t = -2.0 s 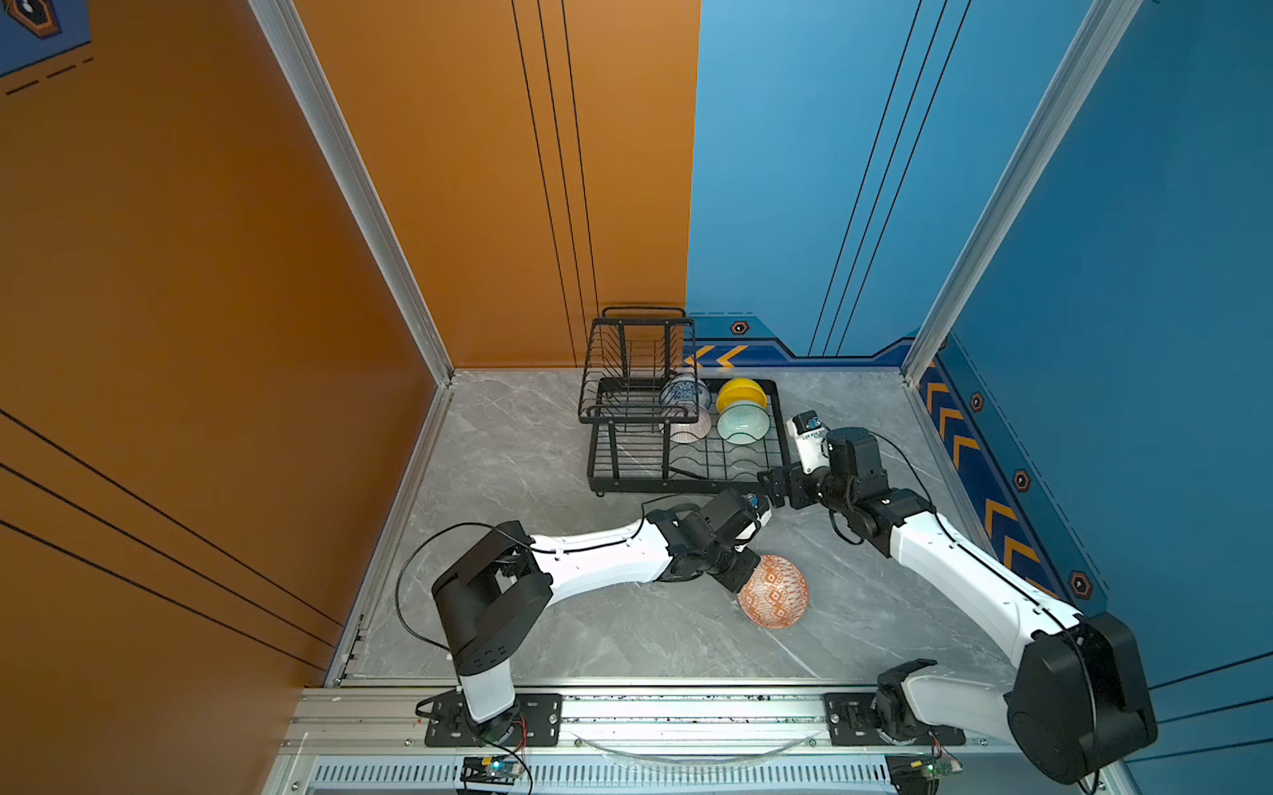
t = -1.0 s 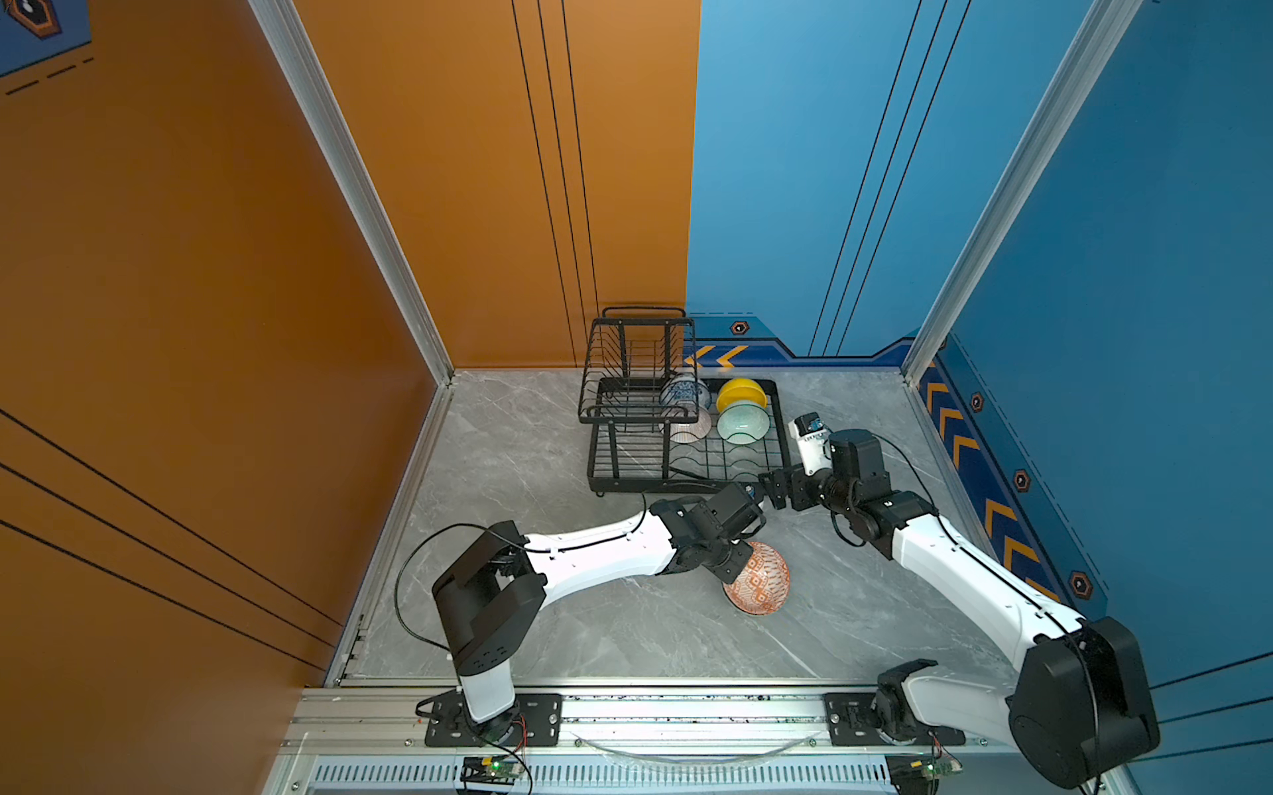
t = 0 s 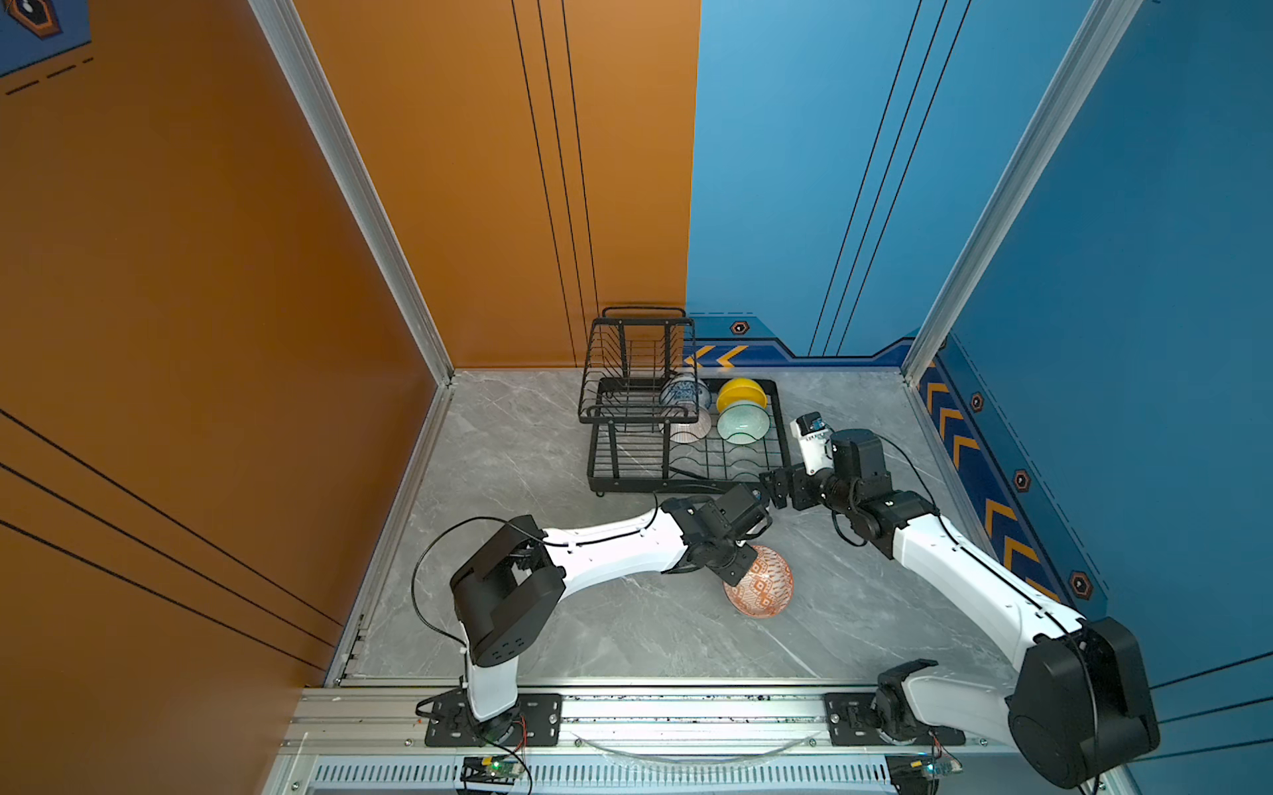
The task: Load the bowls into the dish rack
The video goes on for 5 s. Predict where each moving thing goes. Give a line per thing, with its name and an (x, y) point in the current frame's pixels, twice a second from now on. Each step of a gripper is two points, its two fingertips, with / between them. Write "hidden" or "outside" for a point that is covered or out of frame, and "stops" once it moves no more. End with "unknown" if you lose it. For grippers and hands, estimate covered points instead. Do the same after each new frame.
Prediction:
orange patterned bowl: (758, 582) (758, 581) (754, 566) (720, 525) (696, 494) (696, 477) (696, 479) (696, 477) (700, 477) (710, 480) (720, 483)
robot's left gripper: (736, 559)/(738, 561) (735, 558)/(738, 560) (732, 543)/(735, 545) (689, 504)/(692, 505) (664, 480)/(668, 481) (664, 465)/(667, 466) (665, 467)/(668, 468) (667, 467)/(670, 467) (671, 466)/(674, 467) (665, 470)/(688, 478) (644, 469)/(692, 487)
robot's right gripper: (764, 476)/(809, 463) (765, 475)/(811, 462) (767, 474)/(812, 461) (768, 466)/(814, 456) (724, 464)/(764, 447) (707, 475)/(738, 463) (708, 470)/(726, 465) (709, 468)/(717, 466) (713, 468)/(719, 467) (724, 473)/(728, 472) (735, 472)/(739, 471)

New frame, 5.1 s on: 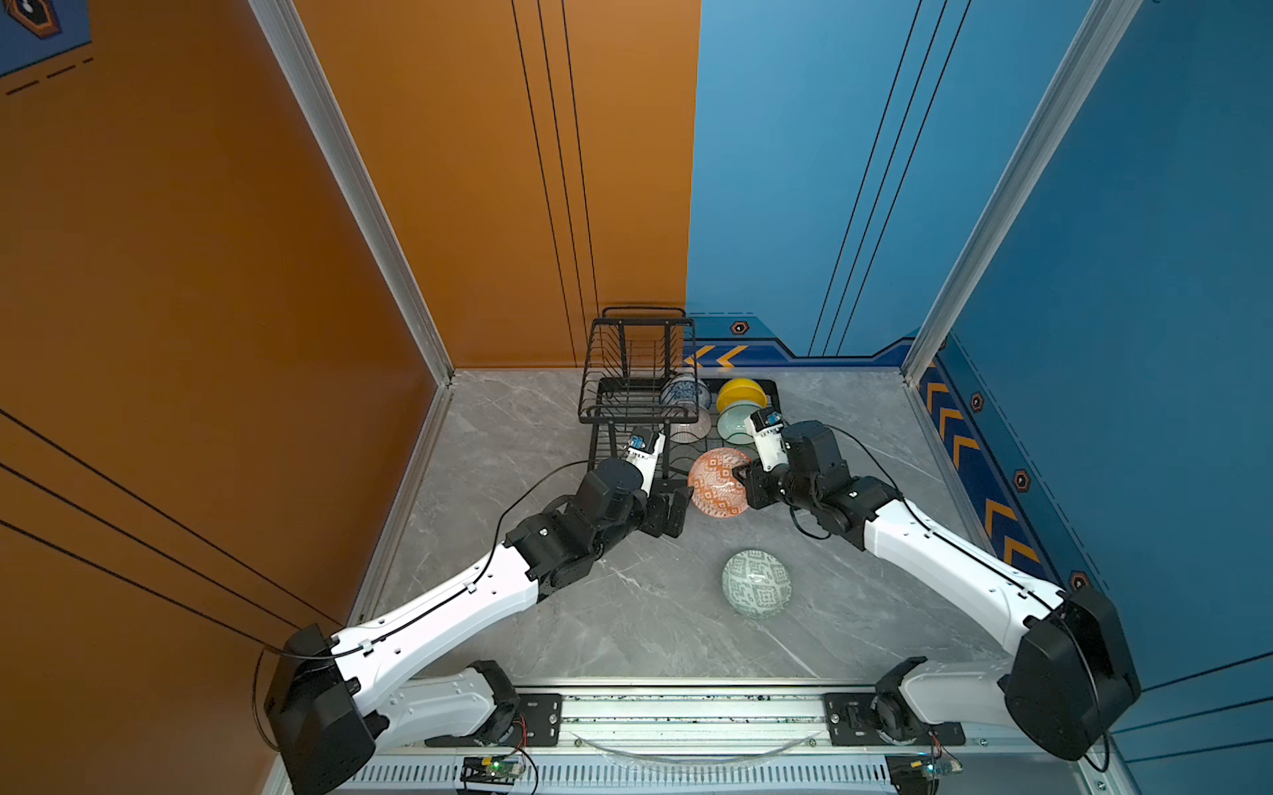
orange patterned bowl: (722, 483) (720, 491) (720, 488) (722, 475) (724, 460) (721, 453) (715, 449) (709, 447) (703, 447) (697, 446) (691, 445)
robot's left gripper: (641, 471)/(691, 491) (632, 477)/(681, 497) (627, 475)/(676, 493) (625, 478)/(674, 496) (618, 480)/(667, 498) (615, 481)/(664, 498) (614, 482)/(663, 499) stops
robot's right gripper: (737, 470)/(741, 469) (738, 468)/(742, 465) (733, 464)/(736, 460) (731, 448)/(732, 445) (740, 423)/(741, 421) (741, 417)/(741, 415) (736, 413)/(737, 410) (730, 416)/(731, 414) (721, 418)/(722, 416) (705, 415)/(706, 413) (702, 413)/(703, 411)

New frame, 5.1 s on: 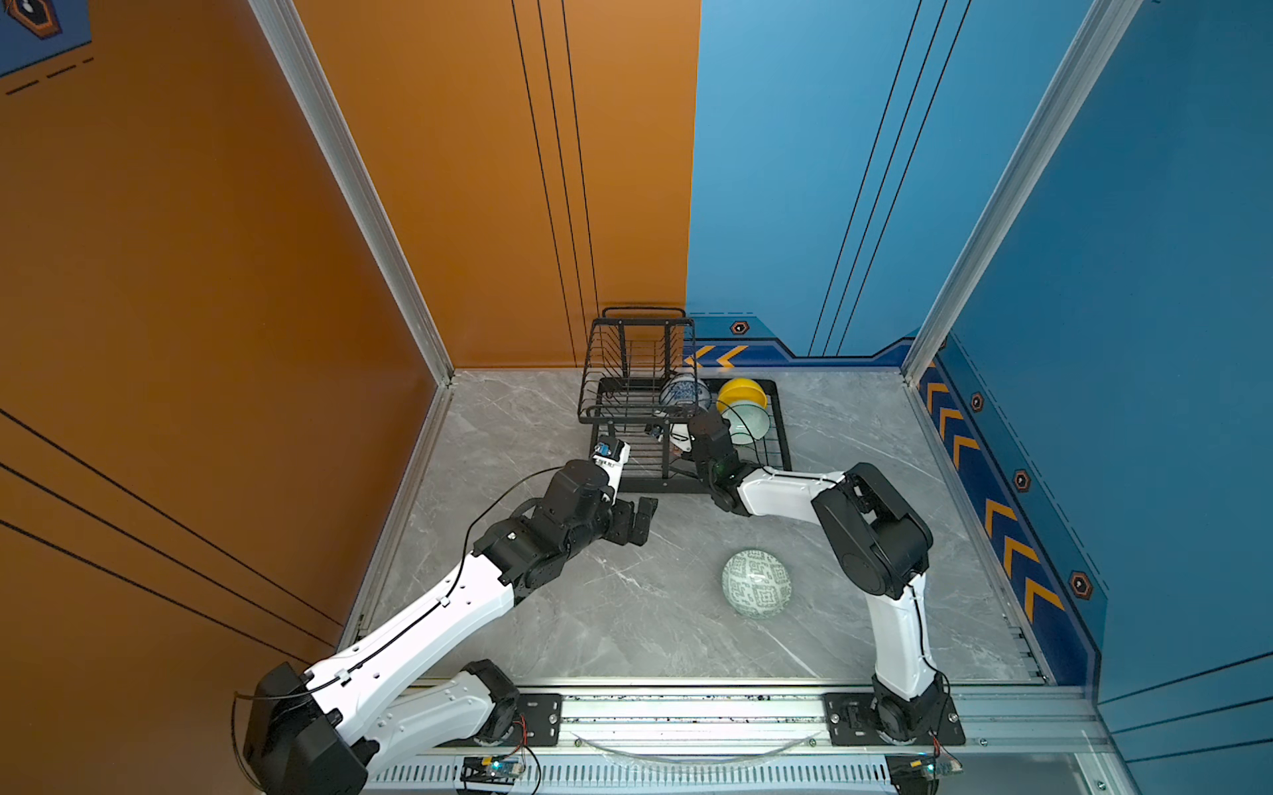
robot's right gripper: (698, 414)/(698, 412) (693, 419)/(694, 417) (695, 419)/(696, 418) (695, 422)/(698, 417) (694, 427)/(701, 415) (695, 436)/(713, 406) (699, 436)/(720, 399) (708, 433)/(727, 397) (714, 438)/(733, 400) (712, 449)/(731, 408) (720, 453)/(739, 411)

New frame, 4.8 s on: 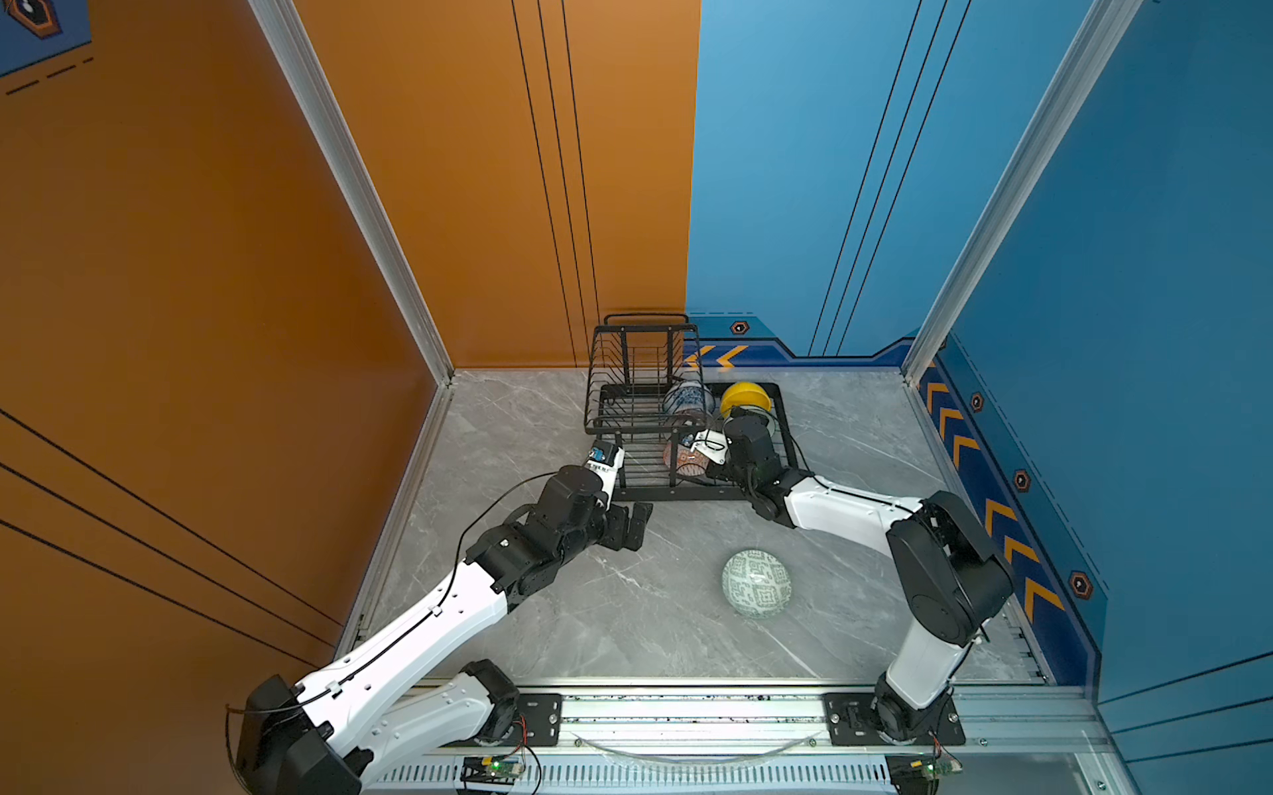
robot's left gripper: (601, 492)/(650, 508) (600, 492)/(649, 507) (601, 493)/(650, 509) (614, 500)/(661, 516) (660, 530)/(705, 550) (693, 548)/(736, 564) (705, 556)/(748, 572) (726, 562)/(756, 572) (734, 566)/(752, 572) (739, 569)/(744, 571) (733, 568)/(736, 569)
robot's right gripper: (717, 450)/(736, 408) (727, 457)/(748, 415) (747, 461)/(779, 422) (762, 458)/(809, 432) (770, 456)/(818, 442) (769, 460)/(815, 446) stops

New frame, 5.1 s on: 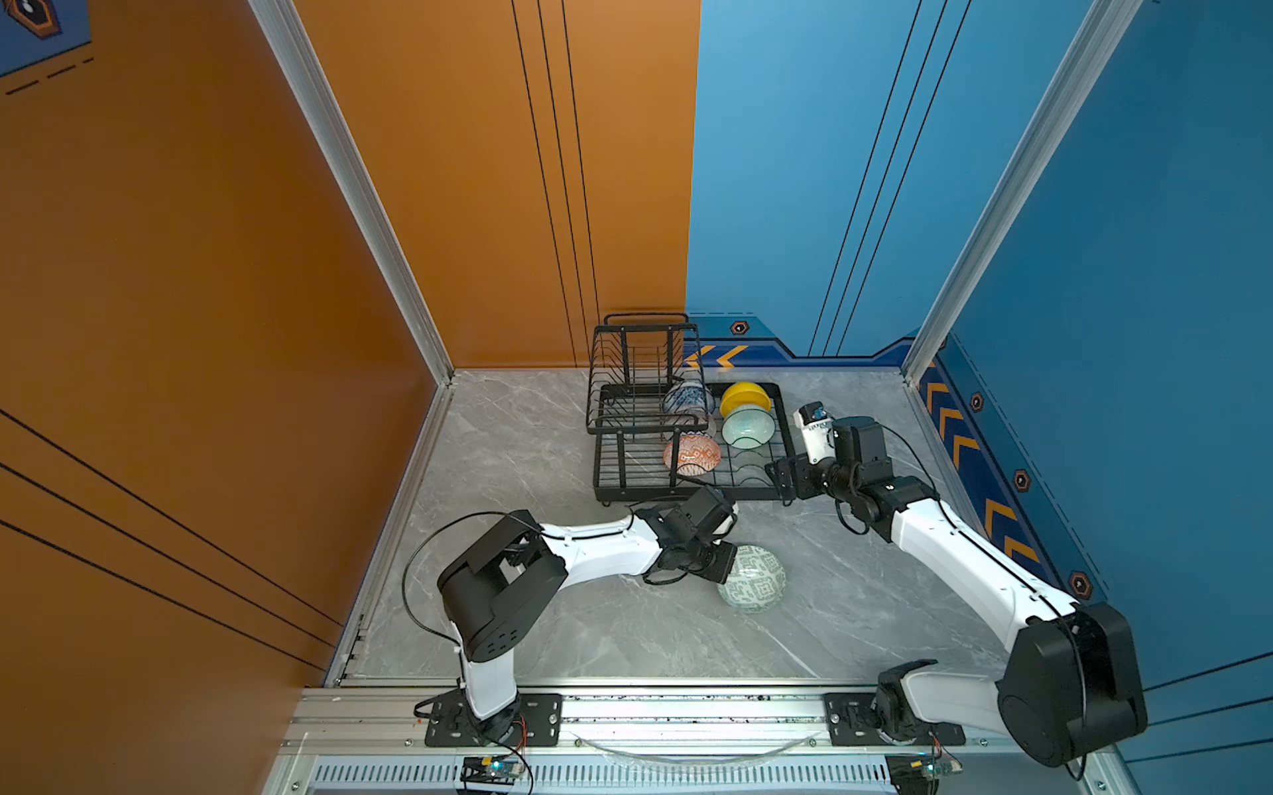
green patterned bowl: (750, 576) (728, 537) (704, 507) (702, 491) (702, 489) (702, 489) (703, 490) (710, 493) (726, 487) (741, 464) (748, 440)
robot's left gripper: (727, 566)/(730, 567) (700, 521)/(703, 522) (675, 492)/(678, 493) (674, 477)/(677, 477) (675, 474)/(678, 475) (674, 476)/(678, 477) (675, 475)/(683, 477) (665, 475)/(711, 495) (640, 478)/(687, 499) (634, 486)/(680, 506) (627, 487)/(675, 506)
robot's right gripper: (770, 467)/(815, 454) (770, 459)/(816, 447) (758, 454)/(802, 439) (721, 477)/(760, 457) (711, 475)/(742, 462) (714, 473)/(722, 470) (718, 476)/(723, 474) (723, 480)/(727, 479) (744, 473)/(747, 472) (767, 445)/(769, 444) (772, 419)/(774, 418)

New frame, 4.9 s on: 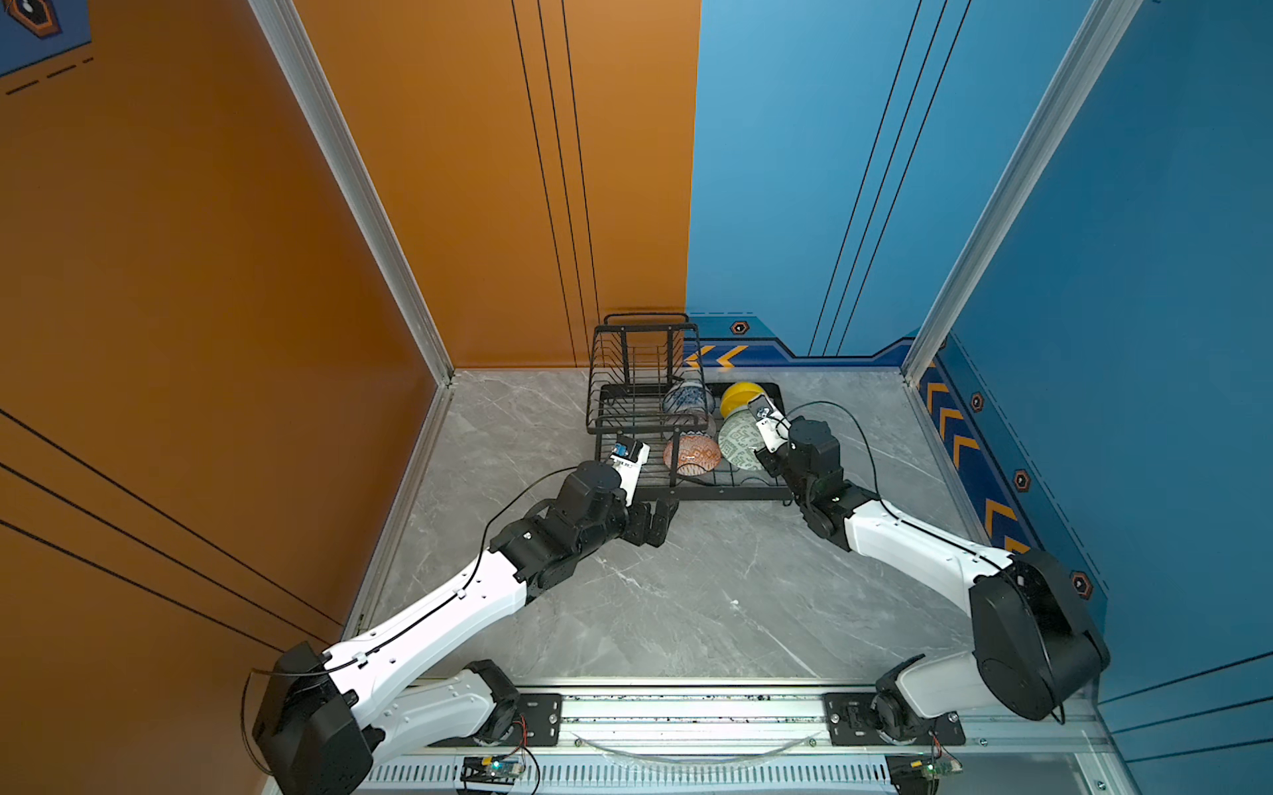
robot's right gripper: (772, 420)/(775, 418) (772, 421)/(773, 419) (767, 421)/(768, 420) (765, 417)/(766, 416) (762, 423)/(763, 422) (760, 428)/(761, 427) (756, 433)/(757, 431) (747, 439)/(749, 436) (740, 443)/(744, 436) (741, 447)/(746, 439) (737, 454)/(746, 437)

